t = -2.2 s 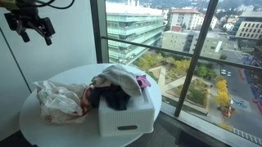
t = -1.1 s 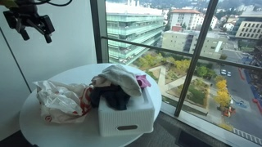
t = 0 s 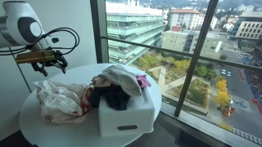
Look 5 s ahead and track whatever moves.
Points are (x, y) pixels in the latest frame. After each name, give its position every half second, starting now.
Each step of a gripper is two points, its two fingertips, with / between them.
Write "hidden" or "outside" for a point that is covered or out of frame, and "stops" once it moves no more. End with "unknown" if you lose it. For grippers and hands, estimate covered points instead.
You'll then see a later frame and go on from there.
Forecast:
white and red plastic bag: (64, 102) (64, 102) (64, 103) (64, 103) (64, 103) (64, 104) (63, 103) (59, 97) (60, 91) (65, 87) (72, 85)
gripper: (64, 73)/(48, 76) (68, 83)/(52, 87) (72, 88)/(58, 94) (76, 88)/(64, 96) (73, 89)/(64, 94) (70, 91)/(68, 92) (67, 92)/(67, 92) (70, 78)/(70, 78) (74, 67)/(74, 67) (79, 59)/(79, 59) (82, 55)/(82, 55)

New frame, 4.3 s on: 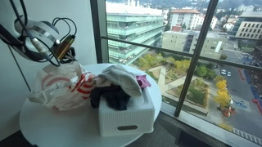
white and red plastic bag: (62, 87) (69, 86) (76, 84) (78, 83) (78, 83) (78, 83) (78, 84) (77, 84) (76, 85) stops
gripper: (76, 62)/(76, 62) (81, 55)/(81, 55) (83, 54)/(82, 58) (82, 55)/(76, 64) (71, 60)/(60, 68) (70, 64)/(59, 71) (68, 70)/(60, 76) (63, 74)/(61, 75) (60, 78)/(59, 78) (62, 67)/(62, 68) (69, 65)/(69, 66)

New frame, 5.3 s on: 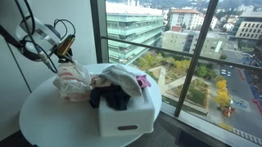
gripper: (73, 62)/(73, 62) (81, 60)/(81, 60) (85, 63)/(85, 64) (88, 65)/(88, 66) (90, 63)/(90, 67) (87, 62)/(85, 71) (83, 51)/(82, 62) (83, 48)/(81, 59) (89, 45)/(84, 57) (89, 48)/(83, 60) (99, 51)/(93, 63)

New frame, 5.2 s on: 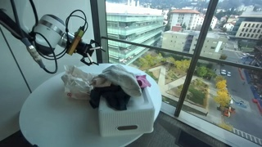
light grey cloth: (119, 79) (119, 79) (119, 80) (118, 81) (119, 82) (117, 80) (111, 69) (99, 53) (84, 55) (77, 60) (78, 69)
gripper: (105, 52)/(99, 64) (116, 54)/(110, 67) (121, 63)/(112, 74) (118, 70)/(107, 79) (118, 78)/(111, 83) (115, 72)/(113, 74) (108, 54)/(107, 56) (101, 31)/(99, 32) (88, 31)/(86, 33) (77, 46)/(75, 47) (87, 58)/(86, 59)

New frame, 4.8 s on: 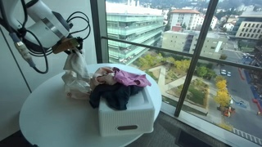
light grey cloth: (77, 65) (80, 74) (79, 75) (76, 75) (77, 81) (79, 85) (79, 84) stops
gripper: (81, 53)/(79, 54) (89, 64)/(87, 65) (74, 67)/(72, 68) (74, 59)/(72, 60) (77, 71)/(76, 72) (79, 85)/(78, 86) (82, 84)/(77, 88) (91, 66)/(81, 73) (106, 47)/(98, 58) (107, 58)/(97, 69) (106, 69)/(96, 76)

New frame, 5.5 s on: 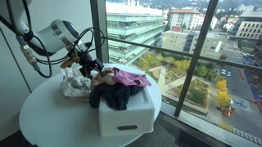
peach cloth: (104, 78) (105, 79) (106, 78) (107, 68) (101, 50) (85, 47) (77, 65) (77, 77) (78, 82) stops
gripper: (104, 76)/(94, 81) (112, 77)/(103, 83) (110, 79)/(107, 81) (109, 66)/(108, 66) (101, 38)/(100, 39) (82, 33)/(81, 34) (75, 58)/(74, 59) (73, 72)/(72, 73) (76, 82)/(75, 82) (79, 81)/(75, 83) (89, 59)/(79, 65)

